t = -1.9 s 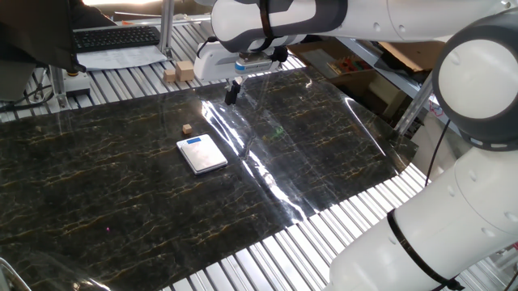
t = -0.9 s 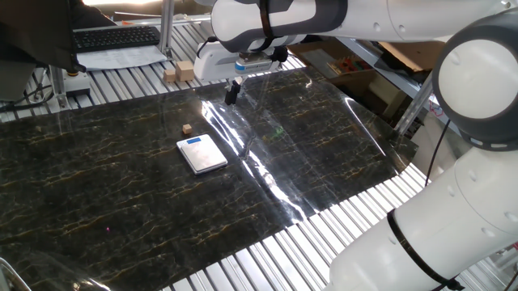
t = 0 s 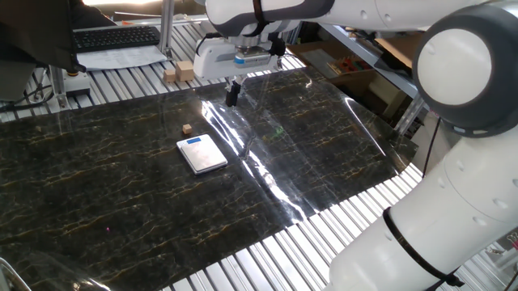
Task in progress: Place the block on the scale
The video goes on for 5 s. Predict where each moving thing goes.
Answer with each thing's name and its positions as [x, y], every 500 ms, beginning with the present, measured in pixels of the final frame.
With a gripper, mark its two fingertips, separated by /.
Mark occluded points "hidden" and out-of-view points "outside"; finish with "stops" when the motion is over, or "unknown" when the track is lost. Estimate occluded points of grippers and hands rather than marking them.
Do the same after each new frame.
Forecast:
robot gripper: [229, 106]/[234, 105] [227, 108]/[232, 107] [229, 116]/[234, 116] [227, 124]/[232, 124] [225, 129]/[230, 128] [224, 131]/[229, 131] [223, 138]/[227, 137] [227, 146]/[231, 145] stops

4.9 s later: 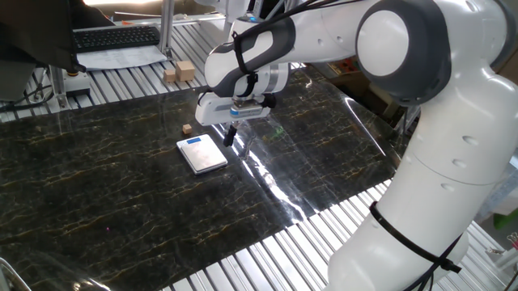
robot gripper: [226, 145]/[230, 145] [226, 146]/[231, 145] [227, 146]/[231, 144] [227, 145]/[231, 143] [226, 145]/[230, 143] [225, 145]/[229, 144] [222, 145]/[226, 143] [207, 143]/[211, 141] [196, 140]/[200, 139] [194, 136]/[198, 135] [193, 135]/[197, 134]

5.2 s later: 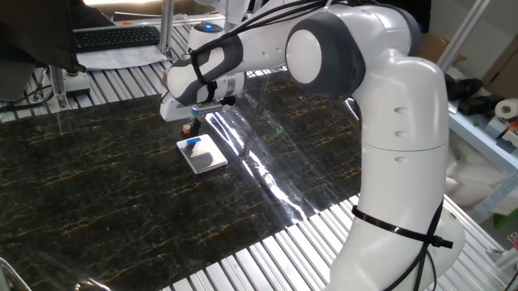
robot gripper: [192, 135]/[196, 134] [192, 135]/[197, 134] [193, 136]/[198, 134] [191, 133]/[196, 132] [189, 131]/[194, 129] [186, 128]/[191, 127] [184, 125]/[189, 124] [179, 124]/[191, 122] [172, 126]/[198, 120] stops

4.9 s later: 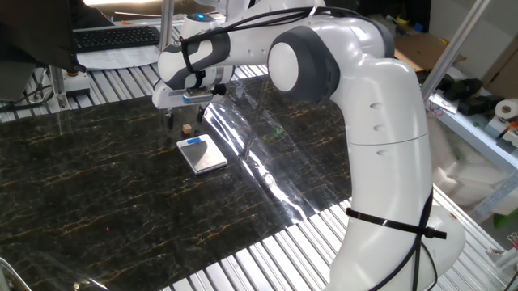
robot gripper: [171, 128]/[199, 122] [171, 130]/[199, 124] [171, 131]/[199, 126] [171, 133]/[199, 128] [171, 133]/[198, 129] [171, 133]/[198, 129] [171, 133]/[198, 129] [178, 132]/[193, 129] stops

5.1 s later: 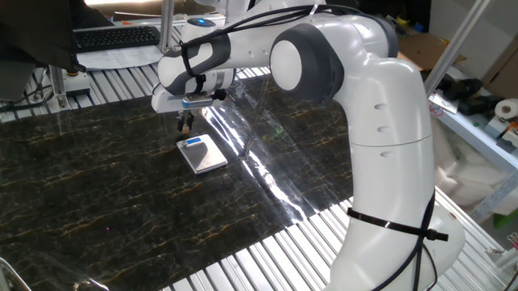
small wooden block: [185, 129] [190, 130] [198, 138] [198, 141] [197, 141] [198, 141] [200, 141] [203, 143] stops
robot gripper: [180, 131]/[189, 129] [185, 132]/[194, 129] [193, 140]/[202, 137] [193, 143]/[202, 140] [193, 143]/[202, 141] [193, 142]/[202, 140] [195, 143]/[204, 141] [198, 145]/[207, 142] stops

